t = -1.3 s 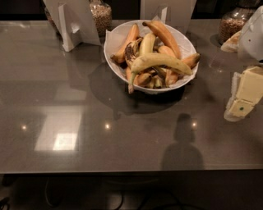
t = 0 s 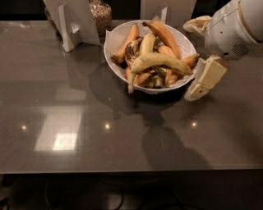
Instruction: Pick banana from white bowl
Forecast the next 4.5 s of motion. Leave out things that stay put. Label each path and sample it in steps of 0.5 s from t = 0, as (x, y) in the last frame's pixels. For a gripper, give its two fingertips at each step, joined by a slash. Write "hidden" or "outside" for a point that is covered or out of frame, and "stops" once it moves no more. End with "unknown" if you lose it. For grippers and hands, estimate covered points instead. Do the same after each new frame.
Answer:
robot gripper: (184, 26)/(187, 99) (174, 19)/(178, 90) (175, 18)/(179, 90) (170, 18)/(171, 87) (165, 24)/(165, 84) (162, 38)/(162, 77) (161, 47)/(162, 73) (162, 51)/(162, 71) (161, 53)/(162, 72) (161, 55)/(162, 73)

